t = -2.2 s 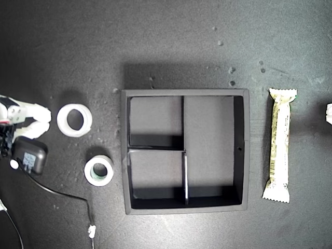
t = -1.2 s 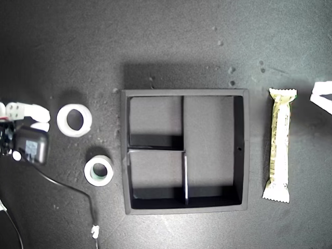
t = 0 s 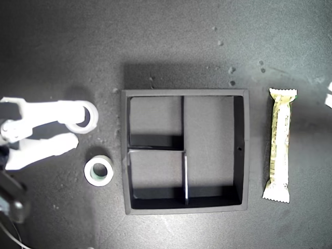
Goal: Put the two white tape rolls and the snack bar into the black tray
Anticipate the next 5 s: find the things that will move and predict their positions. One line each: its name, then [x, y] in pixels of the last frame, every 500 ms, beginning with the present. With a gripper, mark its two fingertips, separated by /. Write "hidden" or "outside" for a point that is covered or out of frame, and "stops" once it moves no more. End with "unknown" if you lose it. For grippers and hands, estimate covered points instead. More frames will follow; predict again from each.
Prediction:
larger white tape roll: [81, 117] [81, 117] [81, 116] [80, 116] [74, 113] [72, 112] [80, 116] [105, 123] hidden hidden hidden
yellow wrapped snack bar: [280, 145] [280, 145] [280, 145] [280, 145] [280, 145] [280, 145] [279, 145] [281, 161] [267, 176] [240, 183] [219, 178]
robot's left gripper: [82, 136]/[85, 121] [80, 133]/[87, 115] [73, 137]/[80, 118] [74, 138]/[80, 121] [75, 128]/[77, 120] [79, 125]/[80, 119] [77, 129]/[78, 126] [103, 140]/[104, 137] [129, 139]/[131, 136] [145, 139]/[147, 135] [151, 139]/[154, 133]
robot's right gripper: [329, 101]/[331, 96] [312, 173]/[304, 155] [306, 171]/[292, 160] [307, 160]/[294, 145] [303, 152]/[292, 138] [296, 156]/[283, 143] [284, 152]/[271, 140] [281, 160]/[278, 158] [247, 190]/[244, 188] [221, 189]/[217, 187] [218, 189]/[214, 186]

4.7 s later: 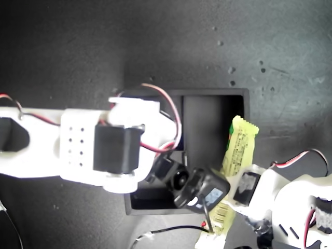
smaller white tape roll: hidden hidden [99, 171] [99, 171] [99, 170] [97, 168] [93, 163] [102, 168] [142, 183] [156, 186] [161, 185]
yellow wrapped snack bar: [230, 186] [212, 173] [203, 158] stops
robot's left gripper: [155, 139]/[157, 135] [145, 140]/[154, 124] [84, 125]/[91, 96] [88, 176]/[92, 155] [99, 199]/[104, 182] [100, 196]/[104, 179] [98, 180]/[98, 177] [101, 181]/[101, 179] [141, 203]/[141, 202] [152, 203]/[153, 201] [146, 199]/[155, 178]
robot's right gripper: [218, 191]/[214, 188] [225, 193]/[209, 182] [246, 168]/[228, 151] [321, 117]/[317, 92] [331, 126]/[329, 112] outside outside outside outside [328, 146]/[328, 145] [327, 145]/[327, 145]

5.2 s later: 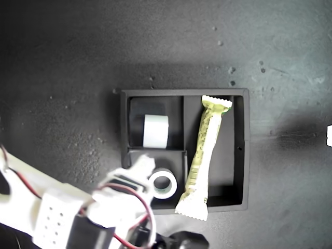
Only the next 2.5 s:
robot's left gripper: [134, 194]/[142, 173] [49, 127]/[49, 125] [49, 121]/[49, 120] [53, 120]/[53, 120] [43, 120]/[43, 120] [42, 124]/[42, 123]
robot's right gripper: [327, 144]/[327, 143] [322, 129]/[322, 129] [321, 116]/[321, 116] [327, 119]/[327, 119] [328, 126]/[328, 122] [328, 126]/[328, 122]

